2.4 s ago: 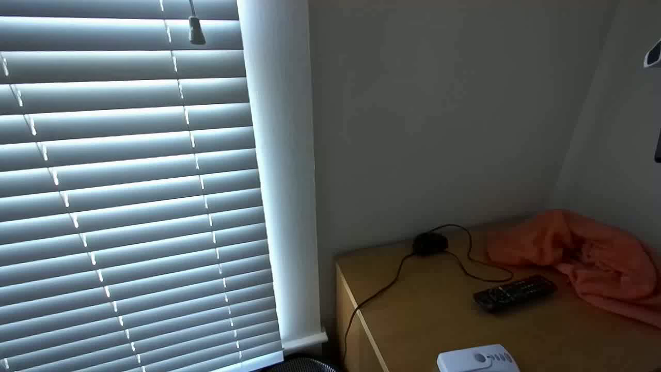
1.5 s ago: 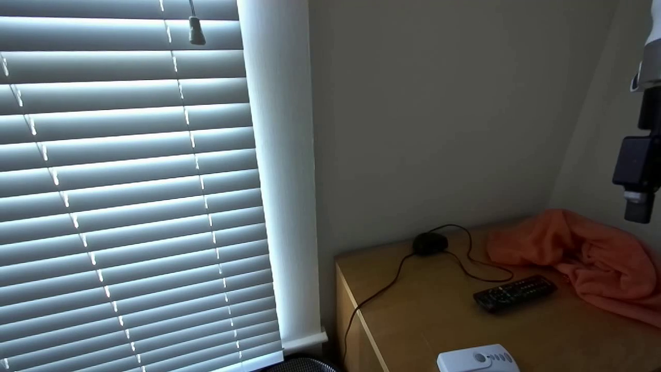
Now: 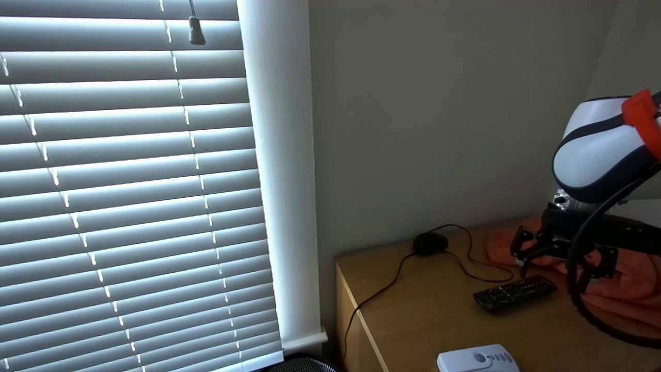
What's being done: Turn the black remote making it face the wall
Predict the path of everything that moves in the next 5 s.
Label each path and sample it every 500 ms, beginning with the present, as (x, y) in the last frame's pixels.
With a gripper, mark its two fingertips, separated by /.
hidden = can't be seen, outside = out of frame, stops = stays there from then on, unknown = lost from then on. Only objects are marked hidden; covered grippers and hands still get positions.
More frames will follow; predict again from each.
black remote control: (514, 295) (513, 294) (509, 291) (509, 291) (506, 291) (508, 288) (510, 284) (512, 281) (513, 290) (513, 296) (508, 297)
gripper: (578, 290)/(524, 277) (561, 305)/(512, 292) (543, 303)/(499, 286) (536, 296)/(494, 277) (526, 299)/(490, 277) (511, 296)/(492, 281) (505, 287)/(495, 272) (505, 289)/(503, 275) (502, 295)/(506, 282) (499, 299)/(508, 288) (493, 298)/(505, 290)

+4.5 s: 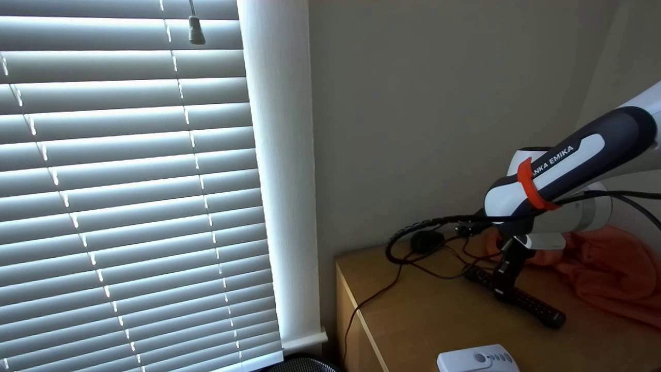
gripper: (500, 299)/(508, 288) (493, 298)/(505, 290) (491, 298)/(505, 290) (495, 296)/(509, 290) (489, 285)/(512, 274) (501, 258)/(513, 243) (527, 260)/(520, 239) (546, 276)/(518, 252) (562, 282)/(518, 261) (567, 276)/(516, 262) (562, 262)/(512, 256)

